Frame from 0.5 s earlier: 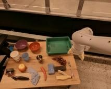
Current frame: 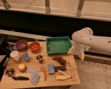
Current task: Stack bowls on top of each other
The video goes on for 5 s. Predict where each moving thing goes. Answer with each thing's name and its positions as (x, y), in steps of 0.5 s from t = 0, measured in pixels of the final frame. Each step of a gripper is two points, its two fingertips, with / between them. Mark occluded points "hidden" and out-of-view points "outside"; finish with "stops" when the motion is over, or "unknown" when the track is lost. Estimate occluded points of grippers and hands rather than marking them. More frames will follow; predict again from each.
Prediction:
robot's right gripper: (70, 53)/(83, 59) (70, 53)/(83, 59) (70, 53)/(83, 59) (70, 53)/(83, 59) (68, 51)/(81, 56) (57, 45)/(70, 48) (51, 43)/(64, 46) (50, 43)/(63, 46) (41, 42)/(54, 44) (31, 42)/(43, 44) (31, 42)/(44, 44)

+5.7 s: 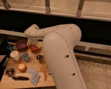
red bowl: (35, 47) (35, 47) (35, 47) (35, 47) (34, 47) (32, 46) (27, 44) (23, 42) (20, 41) (20, 42) (20, 43)
robot's right gripper: (29, 45)/(41, 47) (30, 45)/(41, 48) (32, 46)/(42, 49) (35, 45)/(44, 49) (37, 48)/(42, 50) (37, 50)/(38, 50) (34, 46)/(35, 46) (29, 42)/(30, 42) (27, 42)/(28, 42) (24, 42)/(31, 45) (22, 41)/(32, 45)

